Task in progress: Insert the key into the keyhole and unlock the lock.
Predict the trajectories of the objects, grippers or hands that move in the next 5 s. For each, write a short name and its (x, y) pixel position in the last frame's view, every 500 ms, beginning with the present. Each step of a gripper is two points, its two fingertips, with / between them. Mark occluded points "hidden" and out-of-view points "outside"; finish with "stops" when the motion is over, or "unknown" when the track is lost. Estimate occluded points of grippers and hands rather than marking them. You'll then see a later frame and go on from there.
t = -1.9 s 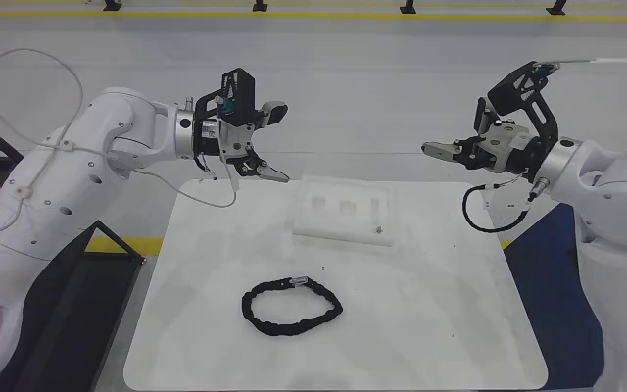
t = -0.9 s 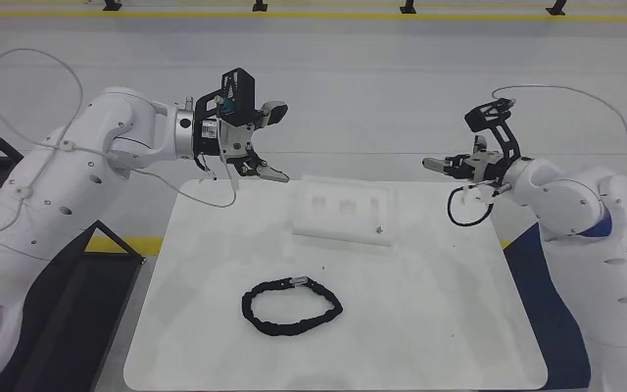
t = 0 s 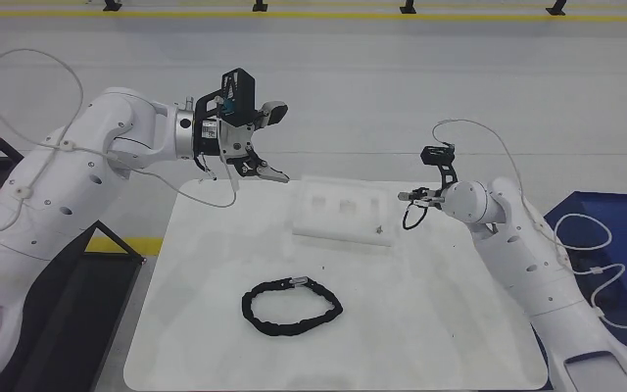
small silver key: (379, 229) (379, 229) (379, 229) hidden hidden hidden hidden (371, 223) (369, 222) (364, 232) (372, 227)
robot's right gripper: (397, 197)/(445, 199) (368, 218)/(414, 215) (361, 225)/(406, 218) (359, 226)/(404, 220) (345, 233)/(390, 229) (363, 230)/(382, 231) (375, 230)/(377, 230) (377, 229)/(378, 229) (376, 223)/(377, 223) (366, 231)/(366, 231) (372, 228)/(373, 228)

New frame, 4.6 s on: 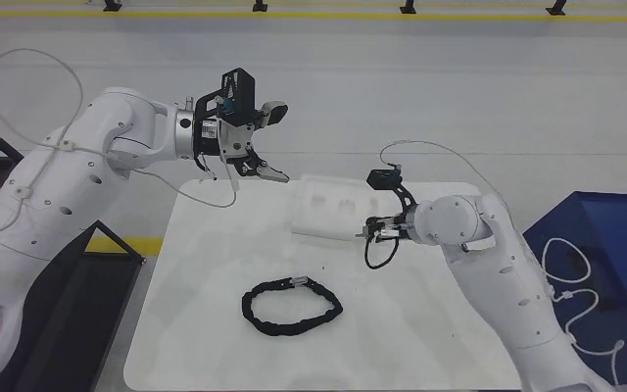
small silver key: (362, 235) (375, 224) (388, 214) (388, 214) (388, 214) (388, 214) (388, 214) (388, 214) (388, 214) (388, 214) (386, 219)
robot's left gripper: (286, 108)/(288, 183) (286, 108)/(288, 183) (286, 108)/(288, 183) (273, 150)/(276, 212) (284, 209)/(280, 267) (291, 229)/(282, 286) (288, 230)/(282, 286) (289, 242)/(280, 295) (295, 251)/(287, 303) (300, 265)/(295, 298) (303, 271)/(303, 273)
robot's right gripper: (363, 232)/(363, 232) (379, 223)/(379, 223) (392, 211)/(392, 211) stops

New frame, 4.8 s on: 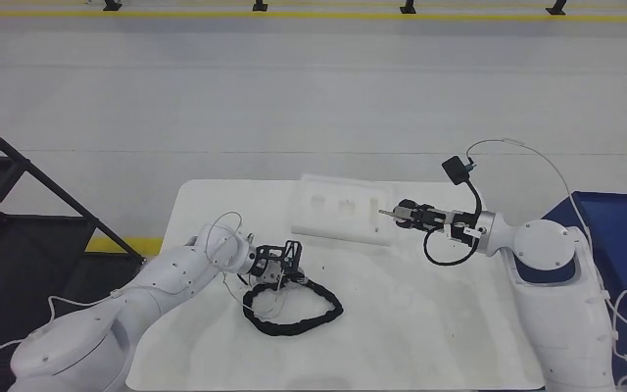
small silver key: (388, 214) (382, 227) (377, 240) (372, 250) (364, 257) (360, 262) (362, 260) (361, 260) (359, 261) stops
black chain lock: (292, 306) (304, 298) (316, 290) (326, 283) (330, 281) (335, 279) stops
robot's left gripper: (302, 280)/(301, 281) (313, 258)/(313, 260) (332, 260)/(331, 262) (338, 260)/(337, 262) (342, 256)/(342, 258) (352, 254)/(352, 256) (352, 257)/(352, 259) stops
robot's right gripper: (392, 211)/(392, 211) (390, 215)/(390, 215) (376, 244)/(376, 244) (375, 248)/(376, 248) (364, 259)/(365, 259) (363, 262)/(364, 262) (366, 258)/(367, 258) (364, 260)/(364, 260) (363, 260)/(363, 260) (361, 258)/(361, 258) (358, 256)/(359, 256)

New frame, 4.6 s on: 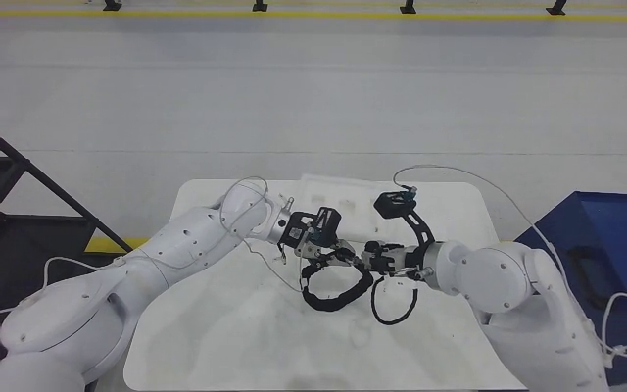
small silver key: (358, 261) (357, 255) (356, 249) (355, 245) (351, 252) (345, 261) (343, 265) (343, 264) (345, 263) (344, 261) (344, 246)
black chain lock: (336, 279) (335, 278) (333, 277) (332, 275) (328, 278) (325, 283) (324, 284) (325, 285) (326, 286) (325, 286) (323, 280)
robot's left gripper: (354, 259)/(353, 261) (355, 259)/(354, 261) (347, 252)/(346, 254) (345, 245)/(345, 247) (339, 252)/(339, 253) (339, 263)/(338, 265) (337, 265)/(337, 267) (338, 266)/(338, 268) (339, 267)/(339, 268) (337, 265)/(337, 266) (332, 254)/(332, 255)
robot's right gripper: (361, 257)/(361, 257) (358, 255)/(358, 255) (339, 259)/(379, 241) (339, 293)/(376, 245) (346, 293)/(380, 240) (347, 299)/(364, 238) (350, 267)/(354, 253) (345, 260)/(345, 259) (341, 258)/(342, 257) (339, 256)/(356, 241) (344, 279)/(380, 231)

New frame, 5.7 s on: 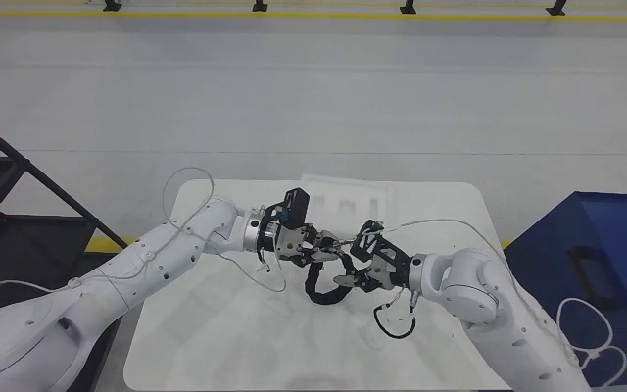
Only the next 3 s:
small silver key: (347, 242) (341, 239) (319, 242) (317, 269) (325, 271) (331, 270) (331, 270)
robot's left gripper: (340, 250)/(340, 251) (335, 243)/(335, 245) (308, 251)/(308, 253) (306, 263)/(305, 282) (315, 213)/(310, 270) (296, 162)/(296, 222) (288, 155)/(287, 216)
robot's right gripper: (334, 287)/(357, 242) (348, 258)/(349, 257) (360, 274)/(360, 273) (349, 290)/(362, 266) (341, 284)/(365, 230) (348, 252)/(373, 187) (357, 236)/(385, 164)

